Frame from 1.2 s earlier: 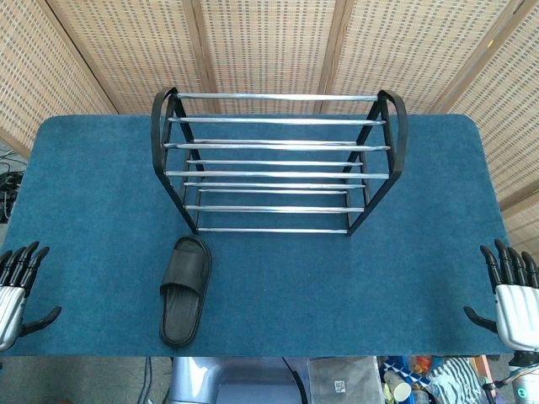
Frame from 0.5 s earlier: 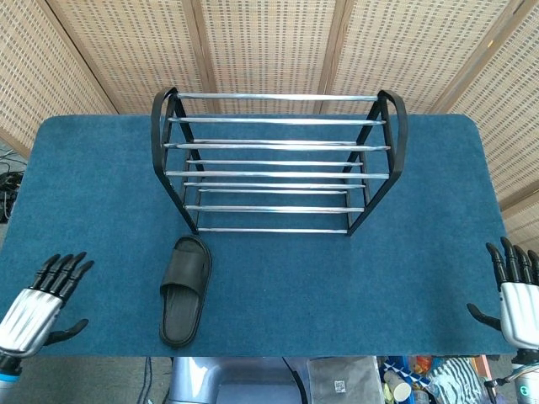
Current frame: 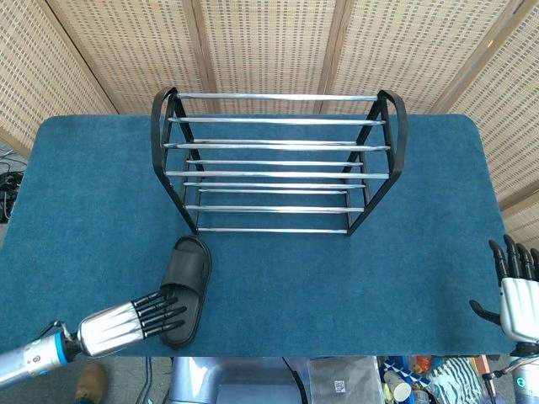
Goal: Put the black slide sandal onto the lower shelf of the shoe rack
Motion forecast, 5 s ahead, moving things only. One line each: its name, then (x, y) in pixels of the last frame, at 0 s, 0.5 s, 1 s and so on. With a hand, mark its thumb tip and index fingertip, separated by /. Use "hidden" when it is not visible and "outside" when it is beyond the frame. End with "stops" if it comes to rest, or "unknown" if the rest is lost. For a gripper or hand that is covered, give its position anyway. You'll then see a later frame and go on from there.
black slide sandal: (185, 291) (185, 291) (185, 291) (182, 293) (192, 295) (207, 268) (220, 235) (222, 218) (220, 211) (221, 205) (221, 203)
left robot hand: (160, 332)/(184, 322) (172, 327)/(201, 327) (178, 324)/(210, 327) (176, 323)/(204, 327) (179, 332)/(204, 336) (193, 308)/(218, 312) (211, 273)/(236, 276) (218, 253)/(243, 253) (219, 246)/(244, 243) (221, 242)/(247, 237) (213, 253)/(240, 252)
right robot hand: (471, 301)/(490, 241) (477, 297)/(500, 237) (480, 295)/(504, 235) (480, 294)/(505, 235) (480, 296)/(505, 236) (486, 295)/(513, 235) (495, 292)/(526, 235) (502, 292)/(535, 236) (504, 293)/(537, 238) (503, 293)/(536, 238) (498, 295)/(528, 239)

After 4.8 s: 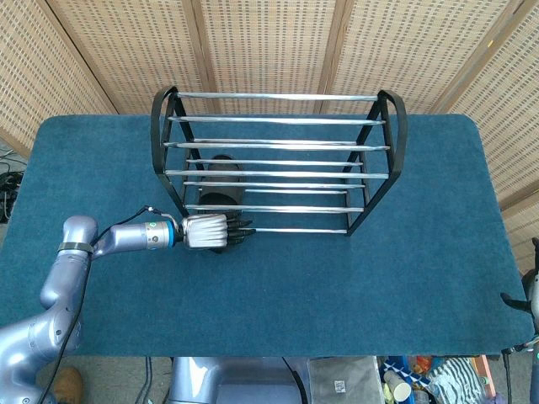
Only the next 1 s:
left robot hand: (218, 243)/(244, 240) (205, 268)/(233, 271) (141, 292)/(176, 264)
right robot hand: (502, 294)/(534, 238) (491, 296)/(520, 239) (481, 301)/(506, 242)

